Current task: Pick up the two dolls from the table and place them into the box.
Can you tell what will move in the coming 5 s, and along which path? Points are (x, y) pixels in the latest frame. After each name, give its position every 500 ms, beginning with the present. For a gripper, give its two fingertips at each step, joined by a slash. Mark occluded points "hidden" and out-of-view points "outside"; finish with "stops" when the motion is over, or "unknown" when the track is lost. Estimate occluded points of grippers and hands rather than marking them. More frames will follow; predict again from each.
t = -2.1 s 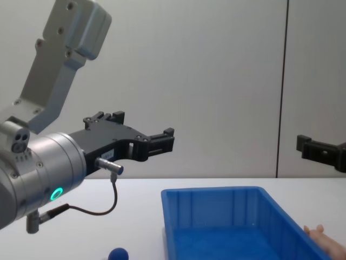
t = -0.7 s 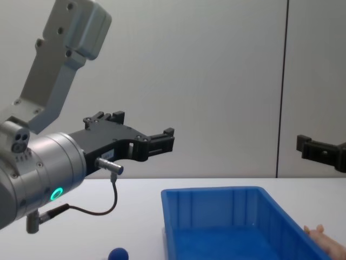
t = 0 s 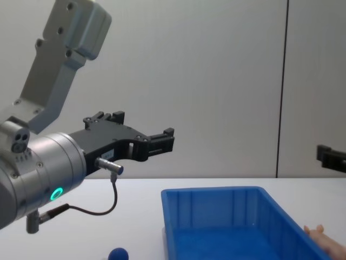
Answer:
brown toy lion: hidden hidden hidden hidden hidden hidden hidden (262, 184) (215, 254) stops
right gripper: (322, 152)/(345, 146) (344, 175)/(345, 170) outside outside outside outside outside (262, 167)/(287, 160) (222, 180)/(263, 172) (257, 179)/(305, 171) (303, 193)/(340, 186)

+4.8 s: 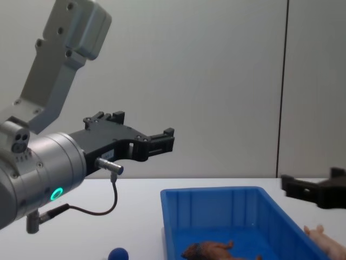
pink toy pig: (328, 245) (328, 245) (328, 245) (328, 245) (328, 245) (325, 238) (315, 193) (274, 184) (252, 218) (248, 243) (248, 243)
left gripper: (119, 116)/(170, 133) (119, 116)/(170, 133) (119, 116)/(170, 133) (119, 116)/(170, 133) (119, 116)/(170, 133) (119, 116)/(170, 133) (119, 116)/(170, 133) (119, 116)/(170, 133) (119, 116)/(170, 133) (117, 121)/(167, 138) (113, 131)/(163, 147)
right gripper: (286, 182)/(336, 174) (328, 210)/(345, 203) (327, 229)/(345, 222) (327, 248)/(345, 241) (331, 259)/(345, 252) (320, 245)/(343, 238) (308, 197)/(331, 191) (268, 181)/(291, 175) (246, 177)/(279, 169) (256, 179)/(296, 170) (280, 180)/(319, 172)

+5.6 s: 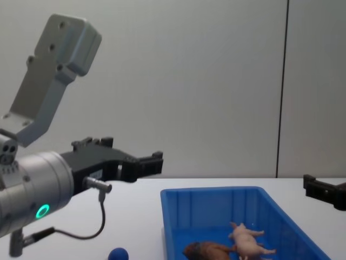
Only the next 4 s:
rounded blue toy: (118, 258) (118, 258) (118, 258) hidden (119, 258) (124, 251) (142, 216) (180, 176) (211, 171)
left gripper: (108, 142)/(158, 157) (96, 176)/(147, 191) (91, 210)/(142, 224) (97, 236)/(142, 251) (107, 247)/(135, 256) (117, 240)/(134, 245) (135, 201)/(149, 206) (171, 146)/(189, 151) (200, 119)/(224, 126)

